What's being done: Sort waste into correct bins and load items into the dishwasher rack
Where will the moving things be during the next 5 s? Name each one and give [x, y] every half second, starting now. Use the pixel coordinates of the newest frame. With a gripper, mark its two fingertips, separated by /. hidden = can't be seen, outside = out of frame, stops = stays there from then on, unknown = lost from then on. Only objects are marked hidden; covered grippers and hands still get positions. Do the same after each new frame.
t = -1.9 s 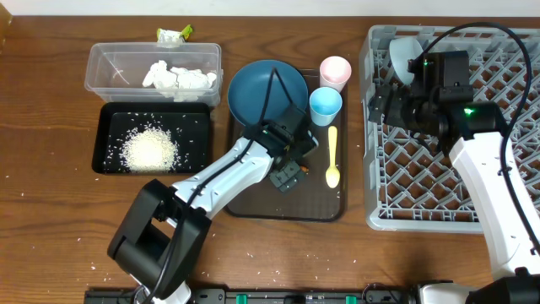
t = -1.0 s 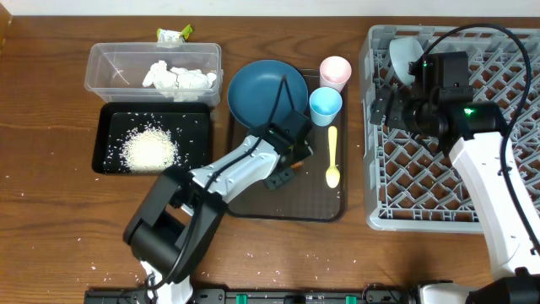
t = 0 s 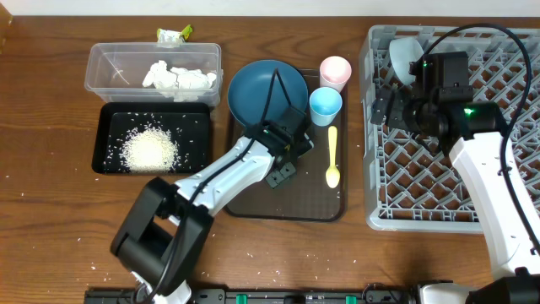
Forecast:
orange carrot: hidden hidden hidden [233, 165] [208, 150] [172, 142] [158, 136] [160, 133] [163, 133] stops
robot's left gripper: [265, 154]/[279, 175] [264, 150]/[277, 170] [263, 165]/[272, 174] [260, 173]/[267, 177] [200, 126]/[209, 127] [171, 133]/[179, 131] [162, 134]/[167, 127] [164, 144]/[168, 130] [161, 139]/[170, 120] [197, 103]/[222, 96] [269, 76]/[295, 83]

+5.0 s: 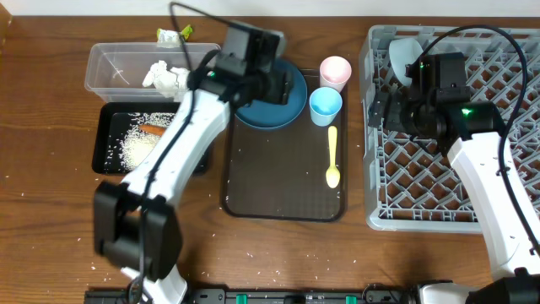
light blue cup: [325, 106] [325, 106] [325, 108] [326, 109] [313, 102] [300, 95] [292, 86] [292, 76] [295, 74] [299, 74] [329, 74]
robot's left gripper: [269, 76]/[295, 83] [300, 97]/[322, 109] [303, 97]/[320, 106] [308, 101]/[317, 104] [309, 107]/[310, 107] [283, 95]/[284, 95] [268, 81]/[269, 81] [275, 75]/[276, 74] [283, 77]/[283, 77] [283, 77]/[284, 77] [272, 81]/[275, 80]
robot's right gripper: [370, 109]/[412, 118] [370, 112]/[412, 121] [370, 113]/[412, 122] [372, 115]/[414, 124] [373, 116]/[415, 124] [361, 101]/[401, 107] [328, 86]/[356, 74] [294, 105]/[312, 77] [289, 97]/[306, 68] [286, 94]/[298, 73] [325, 77]/[339, 64]

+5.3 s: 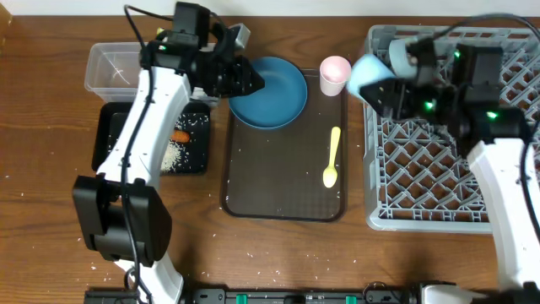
light blue cup: [371, 78] [424, 103] [430, 126] [431, 123] [428, 128] [424, 129] stops
robot's left gripper: [259, 85]/[264, 84] [259, 96]/[269, 97] [240, 99]/[257, 101] [239, 99]/[256, 101] [239, 99]/[256, 101] [241, 99]/[258, 101] [289, 73]/[314, 82] [306, 58]/[331, 67] [316, 66]/[338, 74] [324, 76]/[333, 80] [317, 87]/[318, 87]
robot's right gripper: [363, 91]/[383, 90] [414, 113]/[442, 120] [415, 124]/[442, 131] [417, 123]/[443, 131] [408, 128]/[436, 137] [404, 113]/[442, 125] [406, 92]/[449, 106] [406, 98]/[449, 111] stops

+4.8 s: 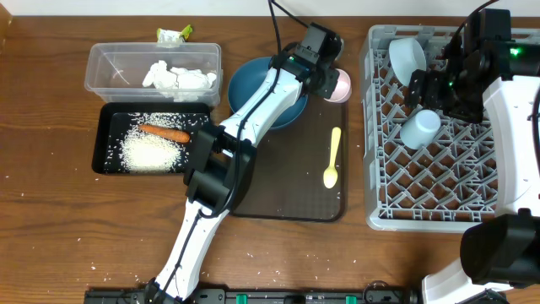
pink cup: [336, 85] [321, 84] [306, 82] [291, 80] [288, 78] [285, 75] [325, 80] [385, 91] [405, 114] [416, 139] [426, 165]
robot's left gripper: [325, 81]/[326, 81] [293, 80]/[294, 80] [278, 86]/[279, 86] [285, 81]/[285, 81] [286, 77]/[286, 77] [294, 82]/[295, 82] [291, 85]/[293, 85] [289, 83]/[292, 84] [256, 93]/[262, 94] [243, 89]/[250, 91] [243, 89]/[250, 91]
robot's right gripper: [406, 100]/[449, 112] [391, 85]/[430, 95] [330, 79]/[346, 68] [305, 90]/[311, 74] [293, 90]/[297, 74] [289, 91]/[292, 75] [329, 77]/[337, 70] [392, 91]/[410, 96] [423, 136]/[449, 143] [427, 151]/[456, 157] [418, 165]/[445, 170]

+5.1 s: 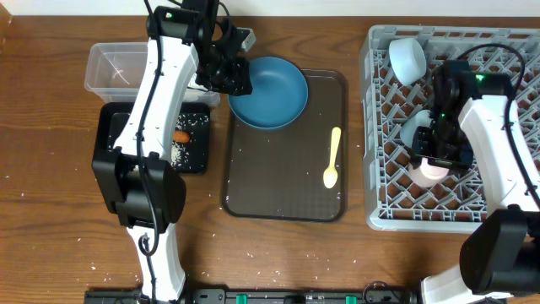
dark blue plate: [267, 93] [267, 93] [267, 93] [268, 93] [270, 94] [271, 95] [277, 86] [383, 65] [488, 49] hidden hidden
robot's left gripper: [243, 89]/[250, 91] [241, 89]/[251, 91] [243, 92]/[260, 96] [218, 95]/[238, 94] [180, 81]/[205, 76] [164, 83]/[203, 76] stops
robot's right gripper: [417, 166]/[444, 172] [405, 165]/[451, 176] [380, 78]/[423, 86] [305, 60]/[341, 62] [299, 91]/[318, 94] [306, 104]/[309, 105] [314, 93]/[314, 93] [434, 53]/[434, 53] outside outside outside

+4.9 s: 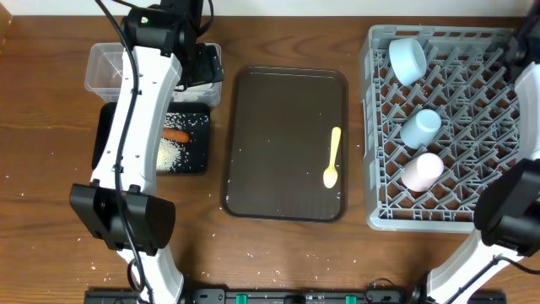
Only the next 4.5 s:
dark blue plate: hidden [533, 74] [533, 75] [534, 75] [523, 72] [512, 69] [500, 69] [487, 81] stops
robot's right gripper: outside outside outside outside outside outside [468, 42]/[483, 31] [451, 50]/[487, 31] [329, 59]/[368, 43] [286, 149]/[310, 146]

